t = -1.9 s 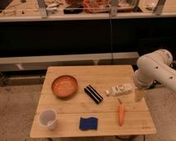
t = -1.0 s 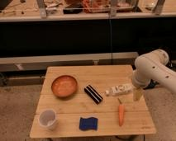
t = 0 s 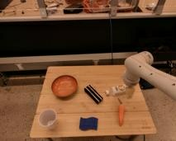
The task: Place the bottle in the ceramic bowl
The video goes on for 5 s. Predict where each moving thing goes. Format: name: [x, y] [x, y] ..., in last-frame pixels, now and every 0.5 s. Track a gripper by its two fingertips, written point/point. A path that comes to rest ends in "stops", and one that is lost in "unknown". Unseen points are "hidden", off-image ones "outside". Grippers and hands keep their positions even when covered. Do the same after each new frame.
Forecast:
robot's right gripper: [127, 99]/[120, 82] [124, 99]/[117, 83] [124, 100]/[116, 85] [124, 102]/[116, 87] [125, 102]/[117, 87] [125, 102]/[117, 87] [125, 102]/[117, 87] [125, 101]/[117, 87] [126, 101]/[118, 87] [126, 100]/[118, 86] [126, 99]/[119, 87]

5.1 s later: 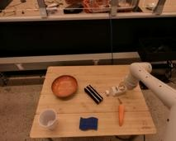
clear plastic bottle with white label: [120, 90] [120, 91] [119, 90] [118, 90] [116, 89] [113, 87] [113, 87] [113, 89] stops
robot's right gripper: [126, 99]/[119, 87] [124, 95]/[121, 90] [122, 92]/[121, 91] [120, 91]/[120, 90] [120, 91]/[118, 88] [116, 90]/[114, 87] [119, 93]/[112, 84] [120, 96]/[110, 83] [116, 93]/[110, 84] [118, 96]/[109, 83] [117, 94]/[110, 85]

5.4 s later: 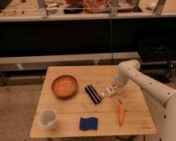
clear plastic bottle with white label: [113, 89] [113, 89] [113, 89] [113, 89] [112, 89] [113, 89] [112, 90] [112, 90] [111, 89] [111, 89] [109, 88]
robot's right gripper: [118, 96]/[109, 84] [117, 95]/[110, 85] [118, 97]/[108, 84] [117, 95]/[110, 86] [117, 95]/[110, 86] [114, 91]/[112, 89] [113, 91]/[112, 89] [113, 90]/[112, 89] [113, 90]/[111, 88] [112, 90]/[110, 87] [111, 90]/[109, 87]

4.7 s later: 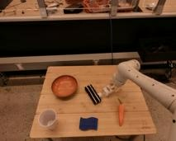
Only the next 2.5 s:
clear plastic bottle with white label: [110, 89] [108, 88] [105, 87] [101, 87] [97, 86] [90, 85]
robot's right gripper: [112, 90]/[110, 87] [110, 90]/[108, 86] [109, 90]/[105, 85] [104, 88]/[102, 85] [100, 86]/[99, 85] [93, 84]/[92, 83]

